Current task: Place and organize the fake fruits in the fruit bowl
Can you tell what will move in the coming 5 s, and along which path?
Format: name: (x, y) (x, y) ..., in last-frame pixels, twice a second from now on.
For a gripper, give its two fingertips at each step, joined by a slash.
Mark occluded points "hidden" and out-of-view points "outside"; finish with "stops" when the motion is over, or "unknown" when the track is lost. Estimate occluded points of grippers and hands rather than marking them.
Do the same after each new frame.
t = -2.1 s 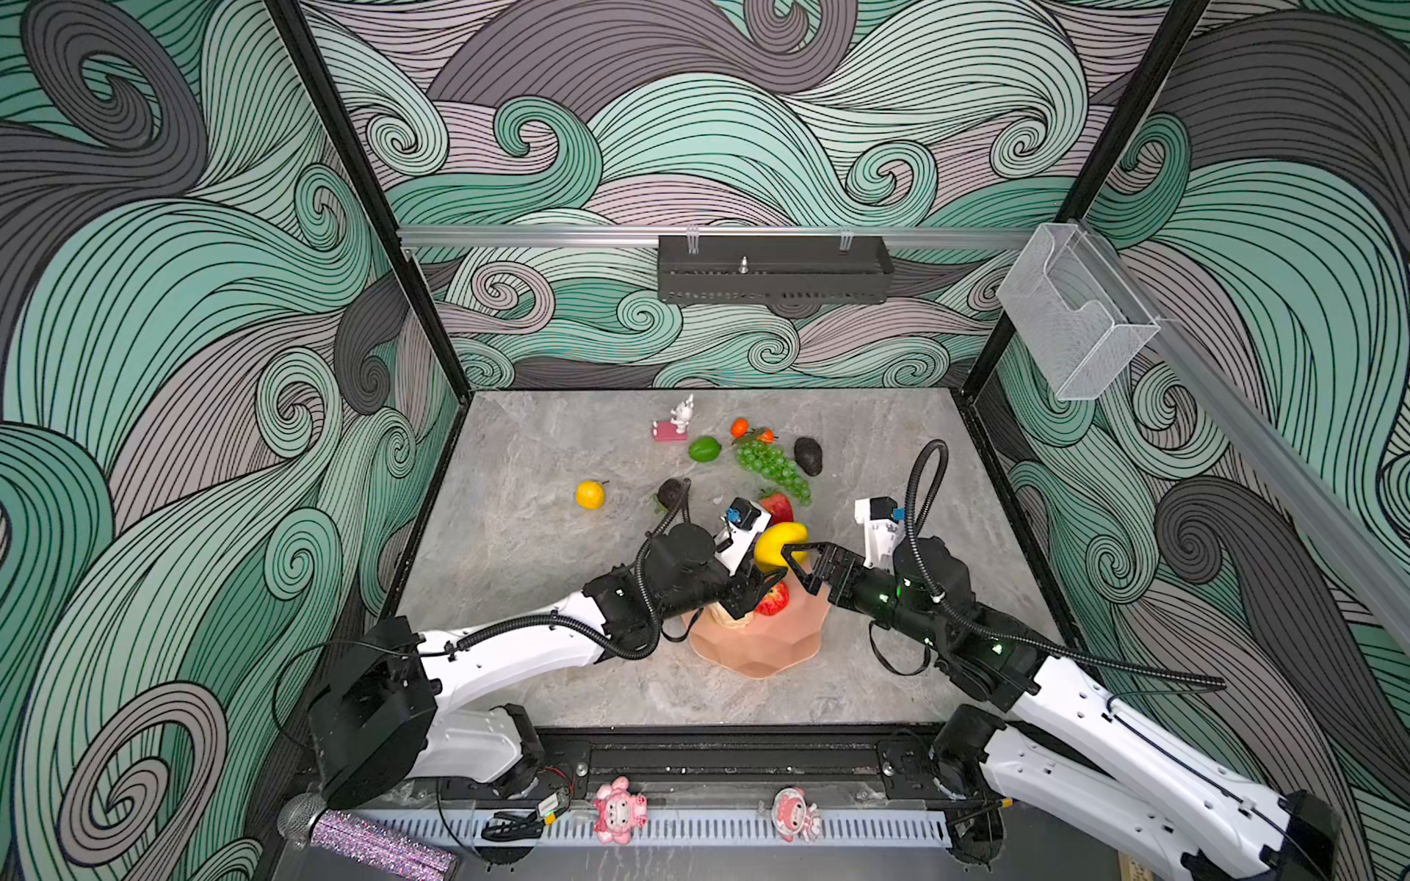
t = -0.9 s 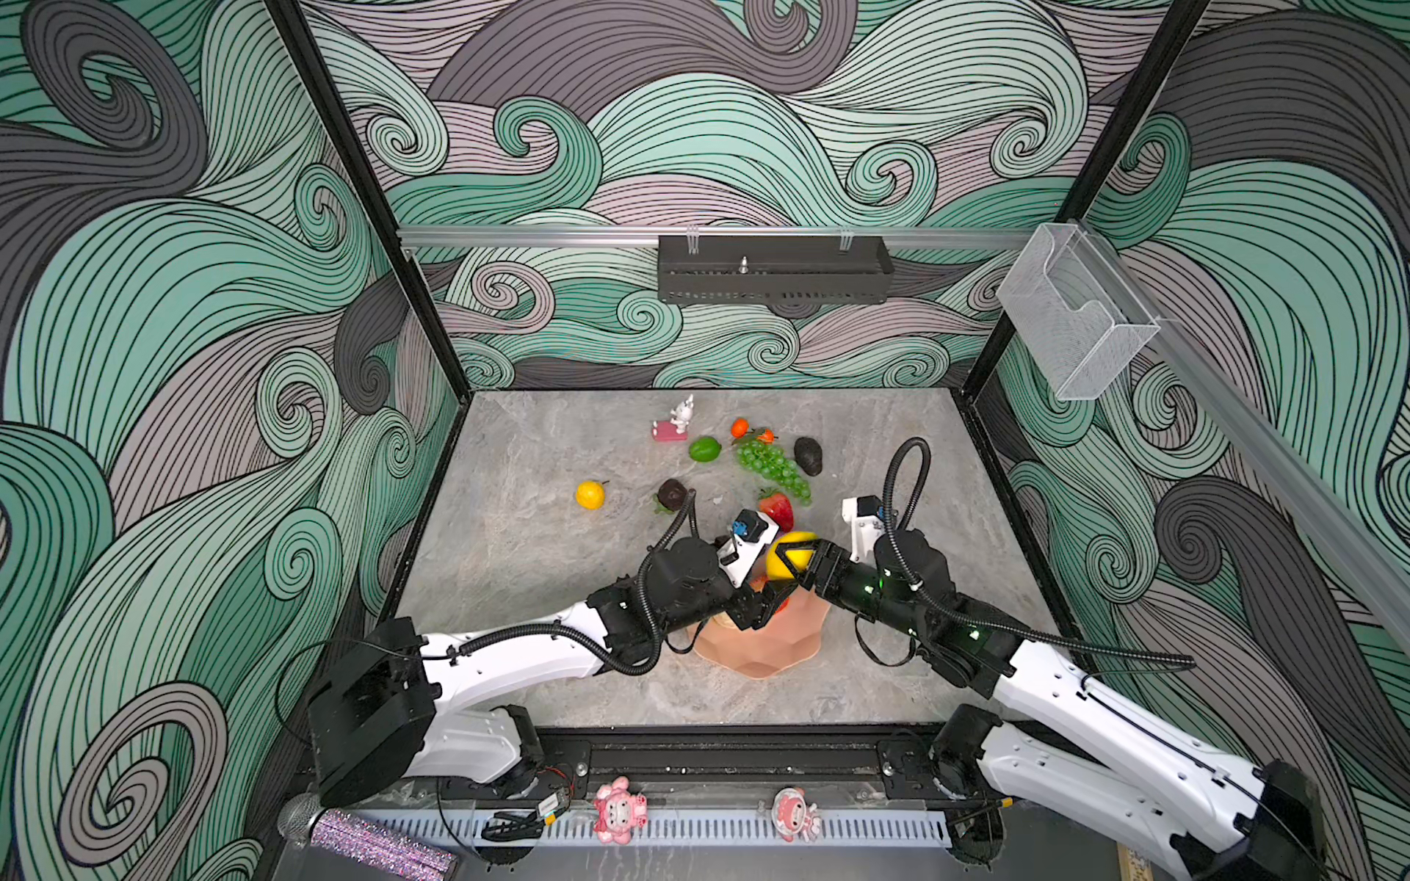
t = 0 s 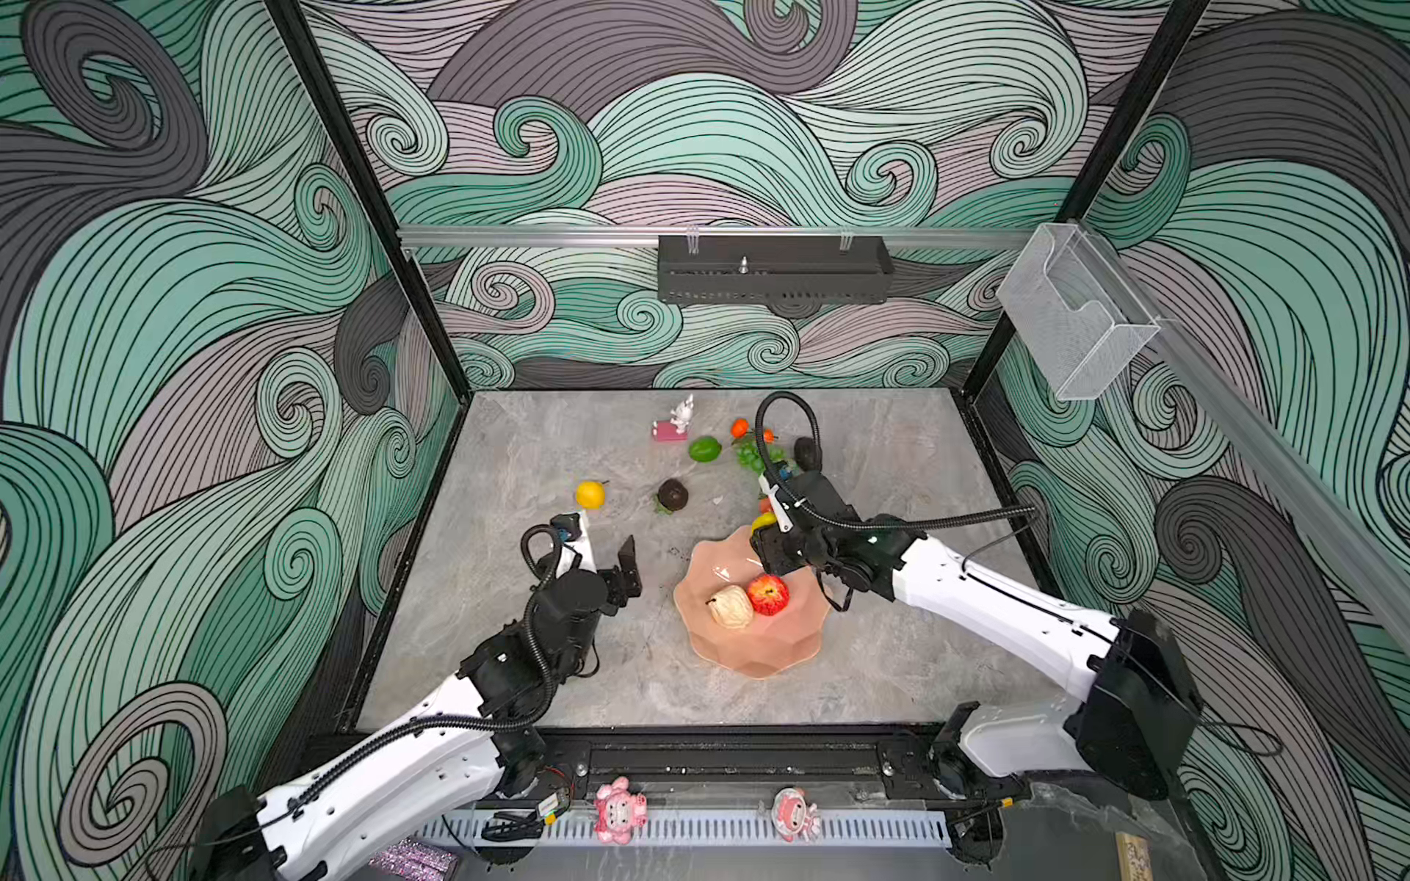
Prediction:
yellow lemon: (775, 533) (755, 542) hidden hidden hidden hidden hidden (738, 570) stops
robot's left gripper: (577, 543)/(632, 540) (560, 559)/(615, 552) (558, 562)/(614, 555) (558, 563)/(613, 556) (556, 563)/(611, 556) (559, 565)/(614, 560) (574, 559)/(628, 556) (612, 512)/(662, 506) (649, 484)/(695, 489) (652, 478)/(689, 500) (662, 478)/(689, 500)
robot's right gripper: (753, 542)/(784, 530) (744, 551)/(771, 532) (729, 561)/(754, 538) (725, 570)/(751, 545) (724, 576)/(753, 547) (718, 574)/(745, 550) (720, 570)/(750, 543) (756, 552)/(797, 526) (799, 578)/(847, 559) stops

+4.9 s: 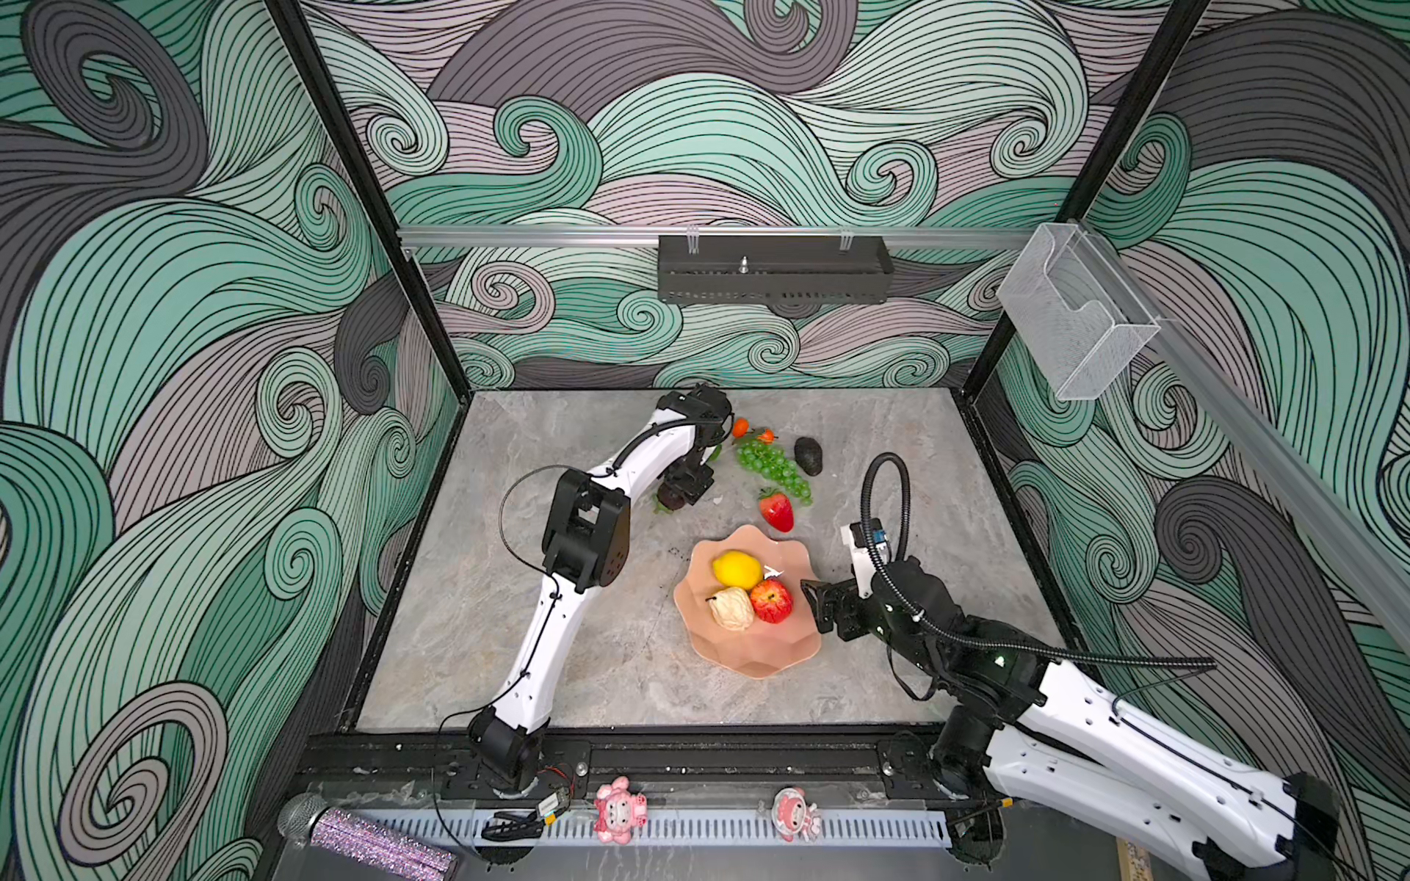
dark mangosteen with green cap: (672, 493) (672, 494) (668, 494) (645, 475) (677, 492) (692, 509) (701, 509) (705, 511) (708, 514) (711, 518) (730, 544)
robot's left gripper: (661, 477)/(689, 500) (663, 486)/(686, 505) (659, 487)/(682, 499) (634, 478)/(660, 466) (678, 513)/(688, 489) (688, 524)/(693, 498) (699, 522)/(702, 495) (703, 525)/(706, 499) (706, 529)/(709, 502) (706, 533)/(711, 504) (670, 533)/(692, 495)
robot's right gripper: (803, 584)/(850, 569) (803, 582)/(851, 568) (802, 583)/(849, 569) (785, 581)/(828, 570) (747, 569)/(779, 555) (730, 531)/(747, 524) (723, 522)/(731, 519) (725, 526)/(731, 523) (725, 527)/(730, 525) (726, 533)/(728, 531) (741, 547)/(744, 546)

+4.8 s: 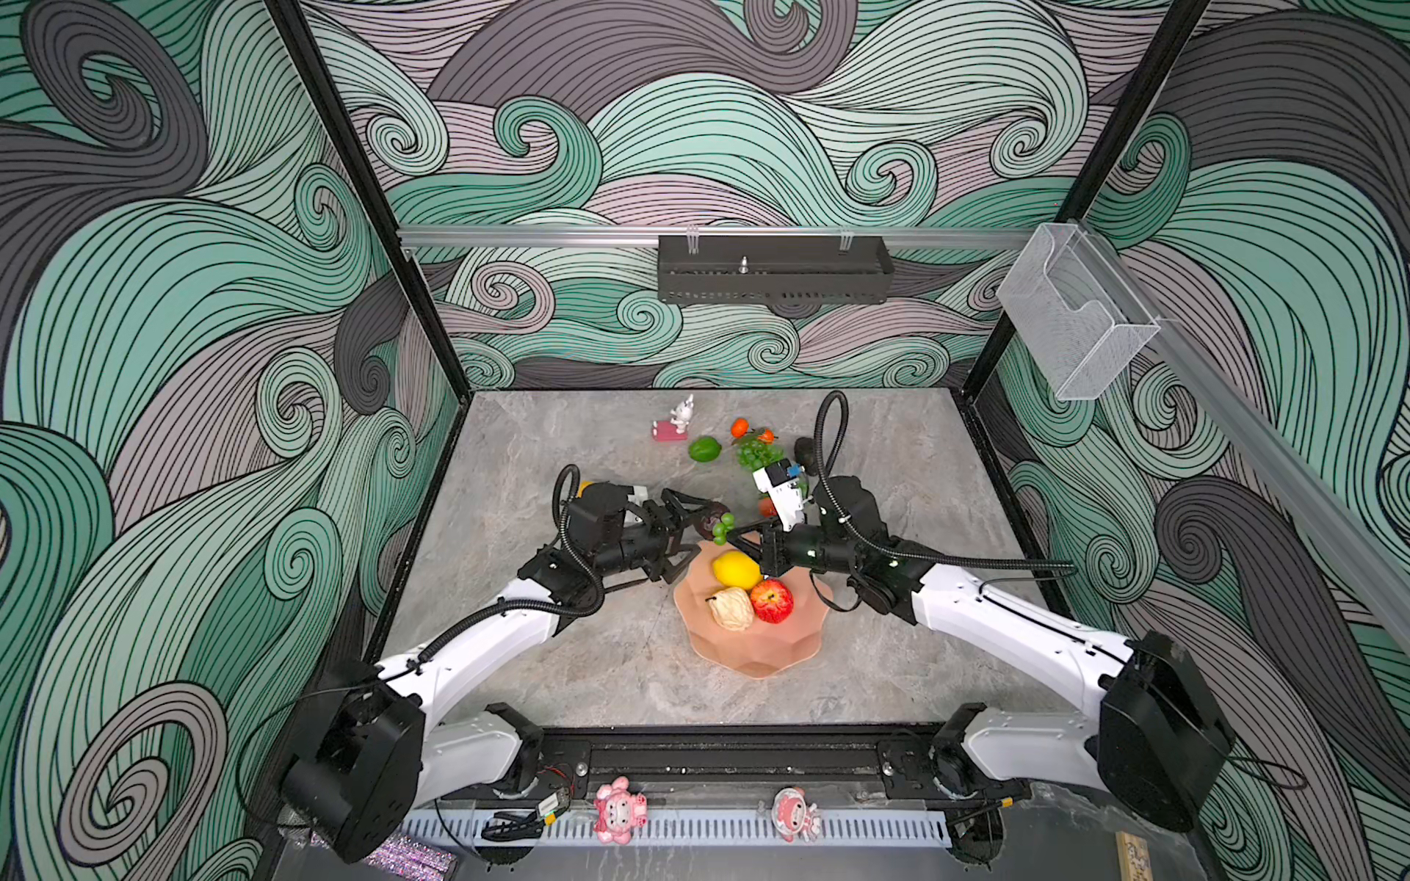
dark mangosteen with green cap: (714, 522) (749, 568) (767, 619) (765, 630) stops
robot's left gripper: (699, 548)/(713, 505) (625, 522)/(662, 493) (594, 536)/(642, 515) (587, 544)/(637, 524) (585, 543)/(635, 523) (585, 543)/(634, 524) (584, 543)/(634, 524) (584, 543)/(633, 523) (584, 543)/(633, 524) (586, 545)/(635, 526) (590, 556)/(639, 538)
robot's right gripper: (729, 537)/(731, 536) (761, 581)/(764, 580) (776, 627)/(779, 626) (772, 636)/(776, 635) (771, 644)/(774, 643) (764, 642)/(767, 641) (761, 640)/(772, 637) (759, 637)/(778, 630) (759, 612)/(785, 600) (811, 514)/(844, 509) (812, 464)/(847, 467)

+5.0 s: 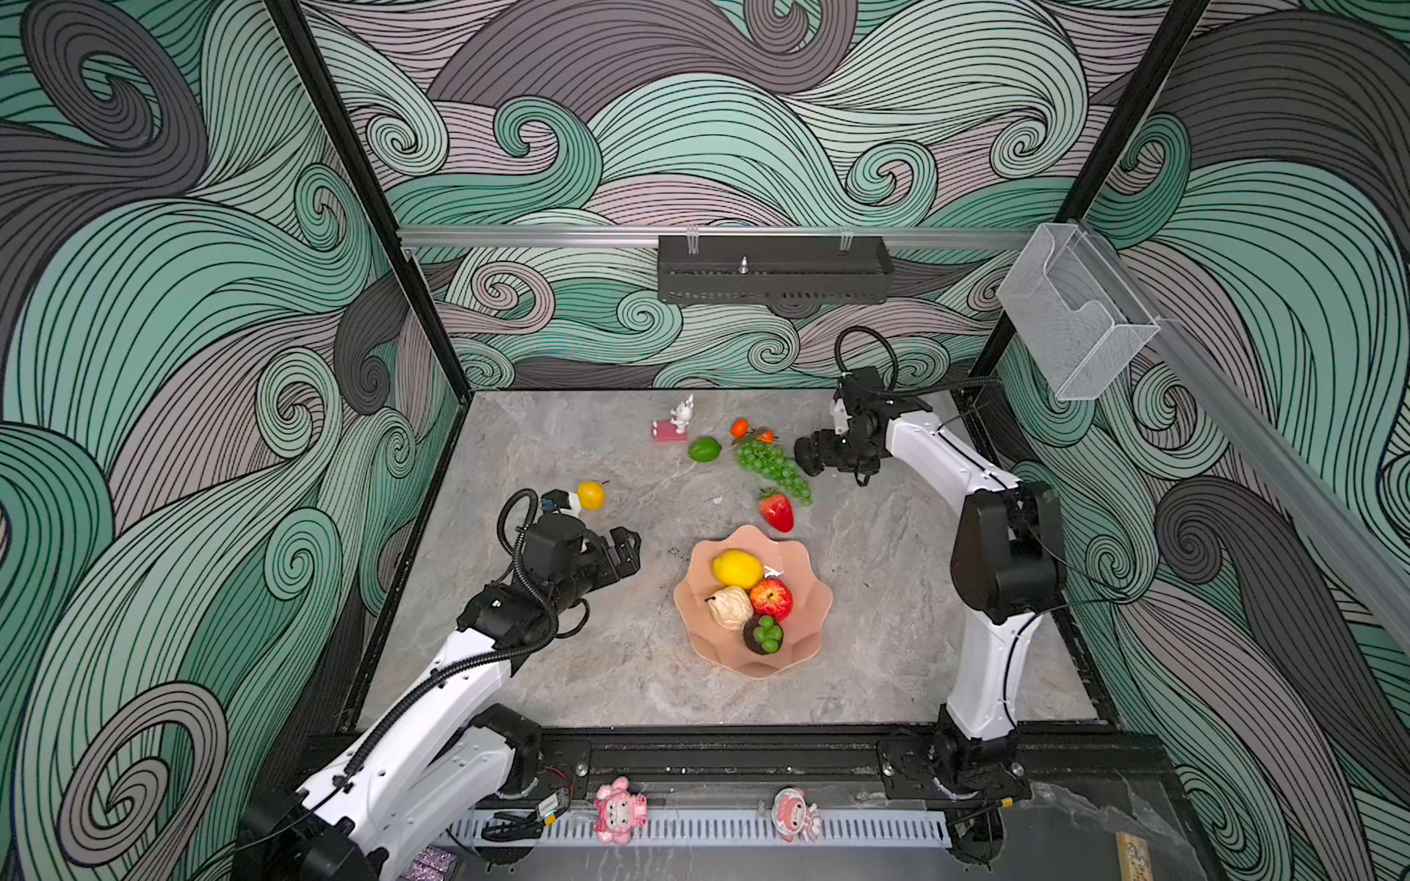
dark avocado: (808, 456) (808, 456) (808, 456) (812, 459) (819, 460) (797, 477) (774, 493) (760, 504) (758, 509) (740, 544) hidden
robot's left gripper: (590, 556)/(639, 538) (603, 557)/(651, 542) (606, 553)/(654, 538) (607, 551)/(654, 536) (631, 534)/(676, 523) (695, 524)/(741, 537) (722, 497)/(767, 521) (739, 501)/(775, 525) (748, 508)/(772, 524) (731, 544)/(753, 565) (724, 602)/(740, 631)
robot's right gripper: (811, 462)/(846, 465) (801, 441)/(833, 446) (796, 445)/(824, 449) (801, 450)/(822, 453) (832, 434)/(852, 444) (811, 452)/(822, 468) (770, 475)/(776, 491) (755, 485)/(761, 499) (752, 492)/(758, 504) (781, 505)/(806, 519) (801, 540)/(834, 548)

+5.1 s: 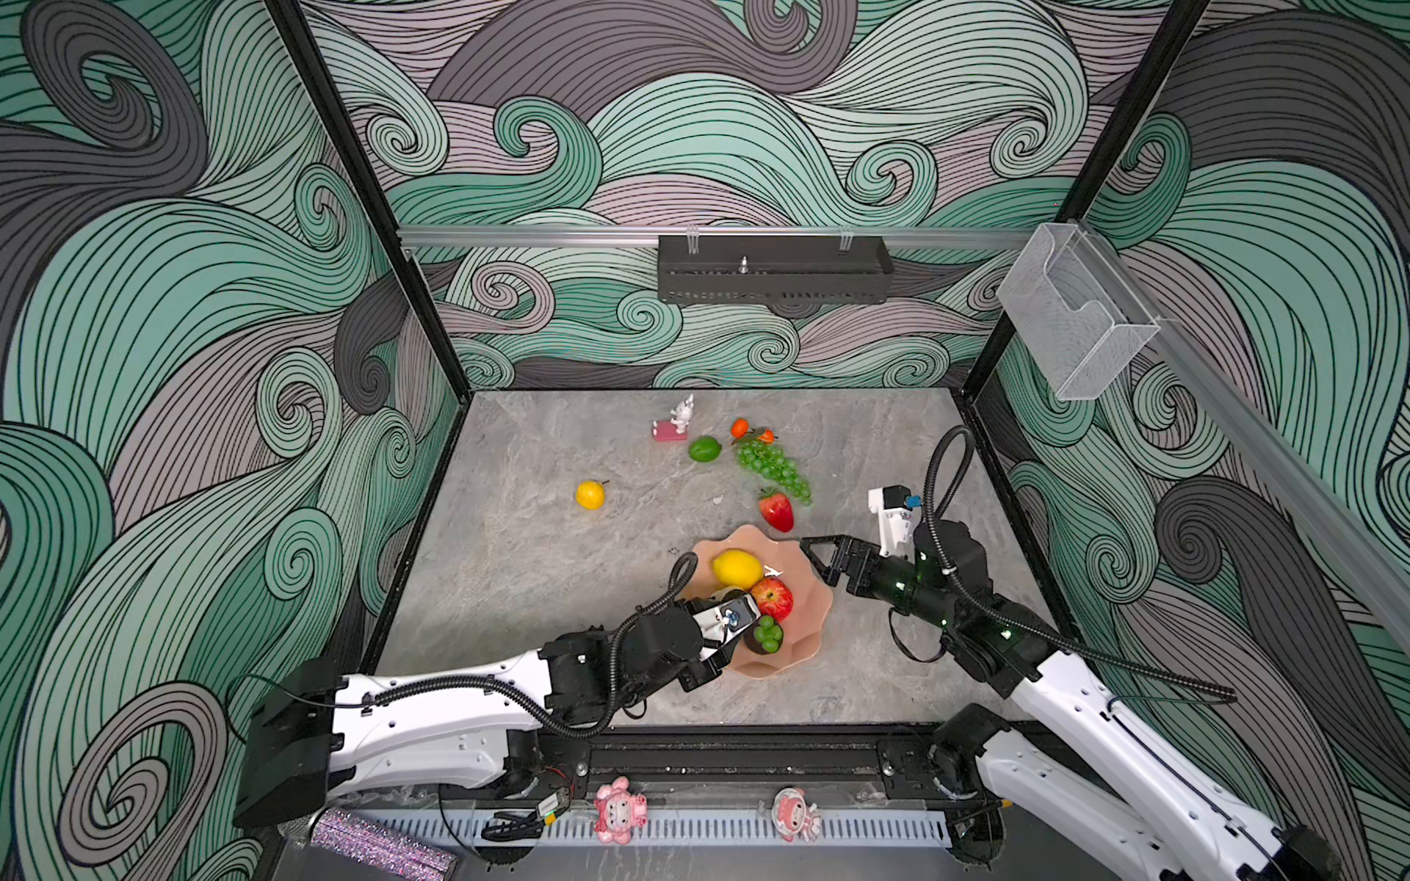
robot's left gripper: (721, 607)/(736, 637) (690, 608)/(709, 637) (665, 591)/(687, 615) (684, 569)/(707, 590) (682, 576)/(705, 594) (689, 576)/(719, 599) (685, 571)/(716, 592) (667, 518)/(705, 535) (638, 465)/(678, 465) (682, 444)/(713, 452) (701, 430)/(727, 442)
robot's right gripper: (802, 543)/(835, 551) (810, 552)/(844, 560) (815, 555)/(848, 562) (819, 562)/(852, 569) (820, 563)/(853, 570) stops

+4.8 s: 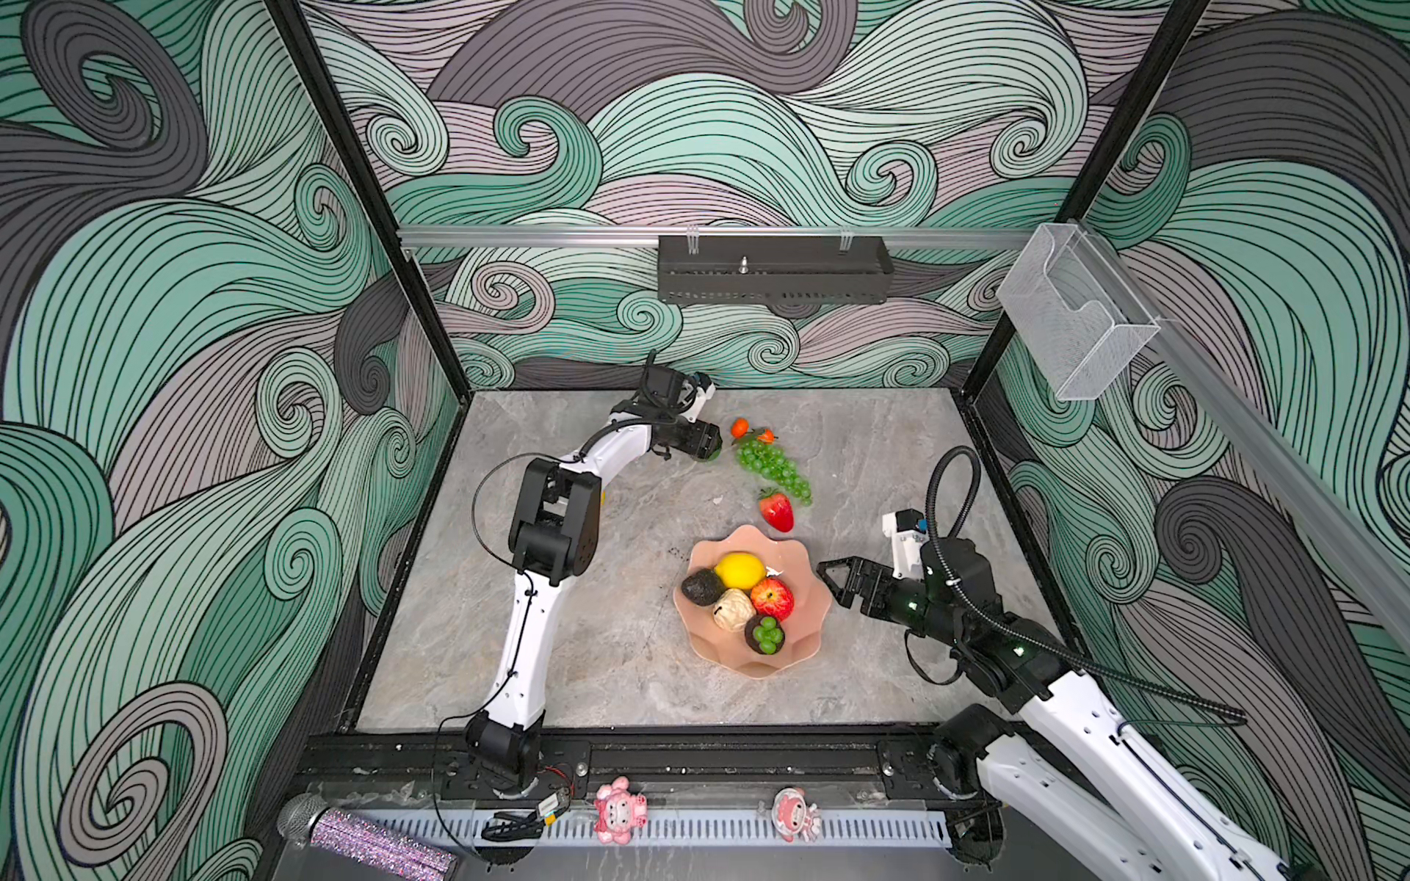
green lime: (705, 449) hidden hidden hidden hidden (710, 493) (733, 515) (755, 537) (769, 545) (731, 592) (724, 633)
robot's left gripper: (695, 432)/(723, 443) (708, 438)/(732, 450) (707, 454)/(728, 466) (700, 459)/(719, 467) (697, 445)/(717, 437) (726, 514)/(739, 494) (753, 535)/(765, 513) (769, 547)/(782, 526) (749, 543)/(776, 512) (610, 499)/(648, 474) (565, 525)/(611, 501)
robot's right gripper: (819, 568)/(857, 579) (818, 570)/(856, 582) (817, 570)/(855, 583) (819, 569)/(856, 582) (810, 560)/(846, 572) (766, 556)/(795, 552) (749, 544)/(779, 537) (752, 540)/(775, 536) (759, 548)/(780, 544) (718, 601)/(739, 585) (718, 659)/(735, 638)

